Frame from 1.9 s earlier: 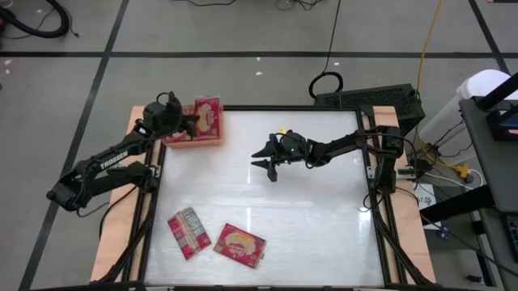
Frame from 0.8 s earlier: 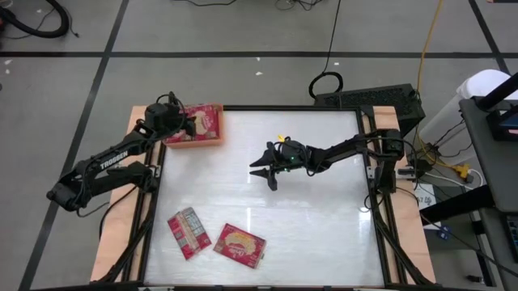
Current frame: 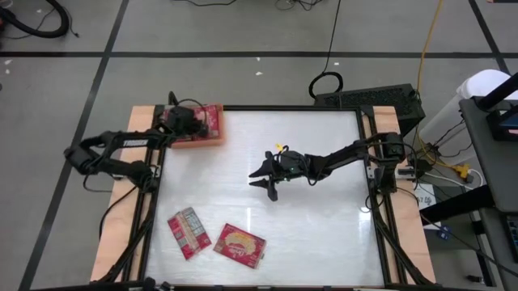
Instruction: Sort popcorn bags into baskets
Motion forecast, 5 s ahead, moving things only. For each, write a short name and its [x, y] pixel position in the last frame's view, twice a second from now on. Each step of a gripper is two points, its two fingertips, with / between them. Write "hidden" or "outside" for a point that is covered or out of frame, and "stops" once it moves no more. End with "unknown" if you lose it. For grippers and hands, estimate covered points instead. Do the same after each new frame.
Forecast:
red popcorn bag: [240, 246] [240, 246] [240, 246] [240, 246] [240, 246] [240, 246] [240, 246] [240, 246] [240, 246] [244, 225] [258, 188]
robot's left gripper: [197, 119]/[201, 121] [196, 113]/[200, 115] [185, 117]/[190, 118] [189, 124]/[193, 125] [196, 119]/[200, 122] [220, 154]/[222, 159] [218, 172]/[219, 178] [218, 172]/[219, 178] [218, 172]/[220, 177] [219, 173]/[220, 179] [227, 171]/[230, 184]
robot's right gripper: [249, 183]/[249, 177] [249, 184]/[249, 178] [249, 184]/[249, 178] [250, 191]/[250, 185] [252, 202]/[251, 195] [243, 211]/[244, 205] [227, 223]/[229, 213] [227, 230]/[226, 221] [226, 227]/[226, 227] [237, 203]/[237, 203] [262, 166]/[262, 166]

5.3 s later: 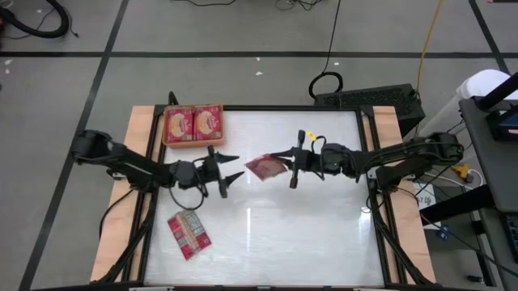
red popcorn bag: [266, 167] [267, 154] [267, 153] [267, 156] [260, 158] [247, 161] [238, 168] [240, 173] [241, 174] [242, 174] [247, 172]
robot's left gripper: [240, 158]/[244, 172] [252, 158]/[253, 169] [260, 151]/[261, 157] [260, 153]/[262, 162] [260, 162]/[260, 163] [241, 160]/[241, 161] [233, 166]/[234, 167] [232, 174]/[232, 175] [230, 175]/[230, 176] [231, 175]/[231, 176] [228, 171]/[229, 174]
robot's right gripper: [271, 155]/[271, 155] [271, 146]/[271, 146] [269, 148]/[269, 148] [269, 148]/[269, 148] [273, 155]/[273, 154] [270, 157]/[275, 146] [262, 169]/[265, 156] [256, 183]/[258, 169] [246, 186]/[249, 172] [243, 178]/[246, 166] [248, 175]/[248, 174]

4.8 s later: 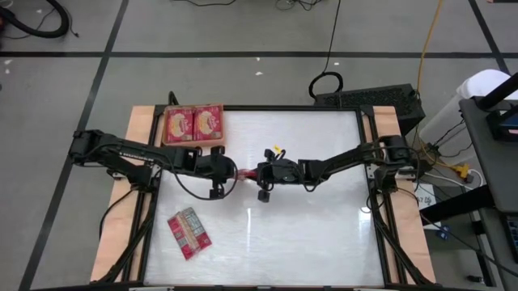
red popcorn bag: [243, 174] [253, 169] [258, 149] [263, 141] [250, 144] [237, 143] [226, 127] [204, 112] [203, 116] stops
robot's left gripper: [233, 174]/[233, 176] [223, 163]/[224, 168] [233, 155]/[235, 160] [232, 149]/[233, 159] [237, 140]/[238, 158] [233, 145]/[233, 146] [217, 122]/[217, 123] [195, 109]/[196, 110] [199, 123]/[199, 124] [199, 116]/[200, 121] [197, 112]/[199, 116]
robot's right gripper: [245, 176]/[246, 173] [258, 170]/[258, 170] [268, 152]/[268, 151] [276, 145]/[276, 145] [255, 149]/[256, 148] [253, 147]/[254, 146] [252, 148]/[256, 141] [262, 163]/[265, 156] [264, 178]/[266, 170] stops

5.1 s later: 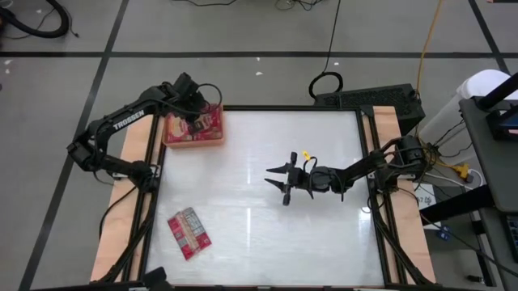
red popcorn bag: [204, 119] [194, 120] [180, 122] stops
robot's left gripper: [197, 115]/[197, 116] [186, 121]/[187, 122] [174, 124]/[174, 125] [167, 120]/[171, 126] [166, 114]/[173, 122] [165, 110]/[175, 120] [191, 118]/[195, 122] [179, 127]/[180, 128] [176, 129]/[176, 129] [193, 166]/[194, 167] [182, 203]/[186, 211]
robot's right gripper: [264, 179]/[266, 171] [265, 180]/[266, 172] [265, 180]/[266, 172] [265, 180]/[266, 172] [265, 180]/[266, 172] [265, 180]/[266, 172] [265, 179]/[266, 172] [265, 180]/[266, 172] [265, 180]/[266, 172] [265, 180]/[266, 172] [265, 190]/[266, 183]

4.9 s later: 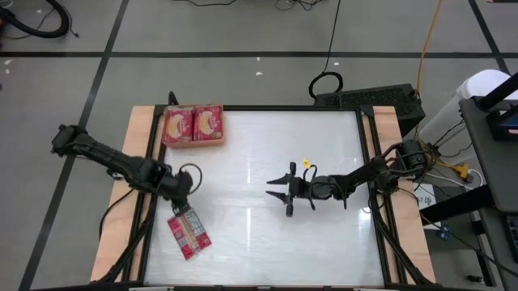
red popcorn bag: [189, 234] [189, 234] [199, 233] [231, 200] [244, 177] [250, 170] [250, 174] [250, 178] [241, 186] [241, 184] [225, 171]
robot's left gripper: [182, 198]/[186, 203] [180, 210]/[186, 223] [198, 215]/[198, 216] [222, 189]/[222, 189] [231, 170]/[231, 170] [235, 162]/[236, 166] [220, 158]/[223, 166] [220, 165]/[222, 171] [230, 171]/[231, 182] [236, 178]/[236, 179] [222, 166]/[222, 167]
robot's right gripper: [265, 189]/[266, 181] [265, 190]/[267, 182] [264, 189]/[265, 182] [248, 201]/[249, 192] [249, 182]/[254, 169] [252, 167]/[253, 166] [258, 166]/[258, 166] [255, 180]/[255, 180] [247, 187]/[247, 187] [246, 184]/[246, 184] [249, 183]/[249, 177]

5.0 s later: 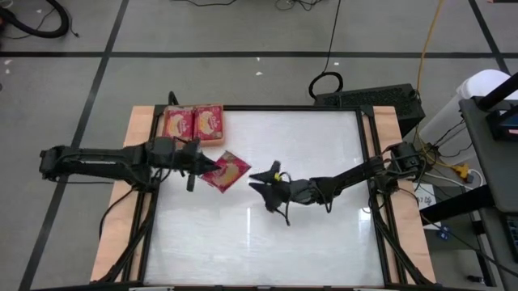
red popcorn bag: [225, 171] [222, 180] [226, 181] [230, 175] [249, 150] [259, 128] [245, 135] [231, 138] [211, 125] [201, 123] [204, 124]
robot's left gripper: [222, 166]/[222, 167] [218, 175]/[217, 176] [222, 177]/[222, 178] [223, 172]/[223, 174] [214, 143]/[220, 155] [219, 143]/[223, 154] [226, 137]/[228, 150] [215, 139]/[215, 140] [205, 122]/[205, 123] [203, 127]/[203, 128] [207, 121]/[208, 122]
robot's right gripper: [249, 183]/[249, 177] [245, 172]/[248, 159] [236, 171]/[237, 159] [233, 173]/[233, 172] [262, 148]/[262, 148] [278, 135]/[278, 134] [252, 140]/[253, 140] [250, 141]/[250, 140] [254, 151]/[257, 143] [272, 166]/[273, 158] [274, 170]/[275, 162]

